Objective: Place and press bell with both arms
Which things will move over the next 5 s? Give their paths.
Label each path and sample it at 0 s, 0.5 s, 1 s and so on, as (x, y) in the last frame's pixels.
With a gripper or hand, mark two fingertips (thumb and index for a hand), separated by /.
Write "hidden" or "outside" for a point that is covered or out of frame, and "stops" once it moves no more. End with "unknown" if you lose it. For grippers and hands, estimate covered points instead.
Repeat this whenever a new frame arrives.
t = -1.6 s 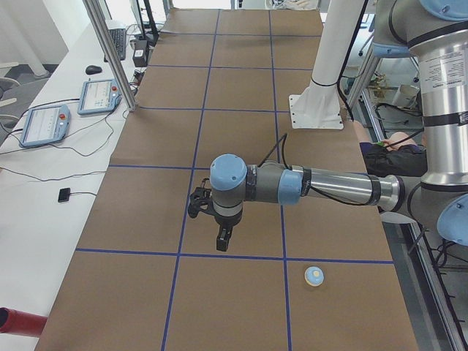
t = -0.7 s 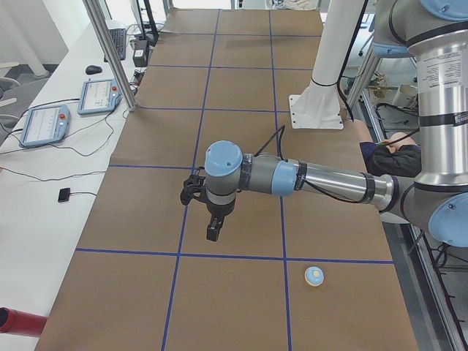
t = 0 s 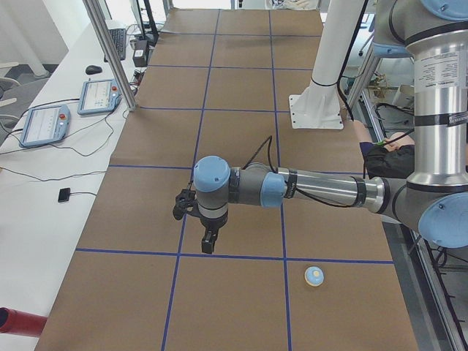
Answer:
robot's left gripper: (210, 249)/(219, 224) (212, 252)/(220, 227) (228, 256)/(236, 231) (265, 272)/(270, 247) (286, 285)/(290, 259) (296, 284)/(299, 259) (303, 285)/(306, 261) (310, 291)/(312, 266) (311, 289)/(313, 265) (311, 287)/(313, 263) (317, 290)/(319, 266)

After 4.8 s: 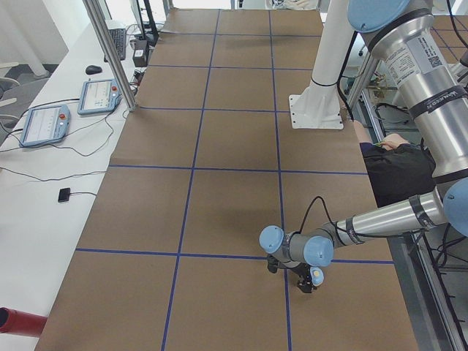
light blue call bell: (314, 276) (314, 276) (314, 276) (315, 275) (315, 273) (316, 271) (300, 245) (278, 224) (255, 205) (230, 162) (212, 126)
green-handled reacher tool: (373, 143) (373, 143) (373, 143) (373, 143) (373, 143) (373, 143) (373, 143) hidden hidden hidden (380, 135)
human hand on the right: (385, 143)/(381, 142) (385, 143)/(381, 142) (385, 143)/(381, 142) (385, 143)/(381, 142) (385, 143)/(381, 142) (385, 143)/(381, 142) (386, 141)/(382, 141) outside outside outside (393, 140)/(389, 137)
robot's left gripper: (314, 288)/(316, 264) (319, 291)/(320, 267) (317, 290)/(319, 266) (316, 289)/(318, 267) (316, 285)/(318, 268) (316, 274)/(318, 258) (300, 252)/(304, 236) (273, 231)/(277, 216) (246, 201)/(249, 188) (225, 165)/(228, 154) (213, 132)/(214, 123)

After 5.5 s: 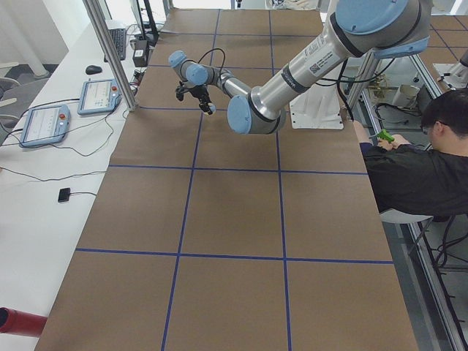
robot's left gripper: (212, 115)/(212, 107) (217, 111)/(217, 103) (218, 112)/(217, 103) (210, 106)/(209, 95) (195, 104)/(195, 91) (182, 119)/(185, 105) (172, 161)/(182, 146) (179, 208)/(191, 189) (201, 235)/(210, 211) (206, 238)/(215, 214) (207, 238)/(215, 214)
robot's right gripper: (241, 12)/(240, 6) (241, 12)/(240, 7) (241, 12)/(240, 7) (239, 11)/(238, 6) (229, 13)/(226, 9) (217, 28)/(213, 24) (209, 53)/(207, 47) (200, 75)/(200, 67) (199, 93)/(200, 84) (208, 104)/(208, 100) (209, 105)/(209, 105)

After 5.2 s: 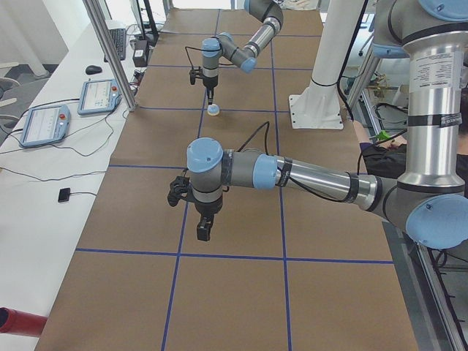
green-handled reacher tool: (379, 137) (379, 137) (379, 137) (380, 134) (381, 131) (382, 127) (381, 124) (382, 116) (384, 108) (392, 106) (399, 107)
robot's left gripper: (207, 238)/(215, 214) (207, 238)/(215, 214) (207, 238)/(215, 214) (207, 238)/(215, 214) (212, 243)/(220, 219) (215, 245)/(222, 220) (223, 252)/(230, 226) (225, 259)/(230, 232) (233, 257)/(236, 229) (239, 261)/(241, 232) (241, 262)/(243, 233)
robot's right gripper: (209, 105)/(209, 105) (211, 106)/(211, 106) (212, 107)/(212, 107) (210, 104)/(210, 104) (202, 90)/(202, 86) (196, 60)/(196, 52) (195, 26)/(193, 20) (214, 11)/(211, 5) (230, 12)/(228, 6) stops

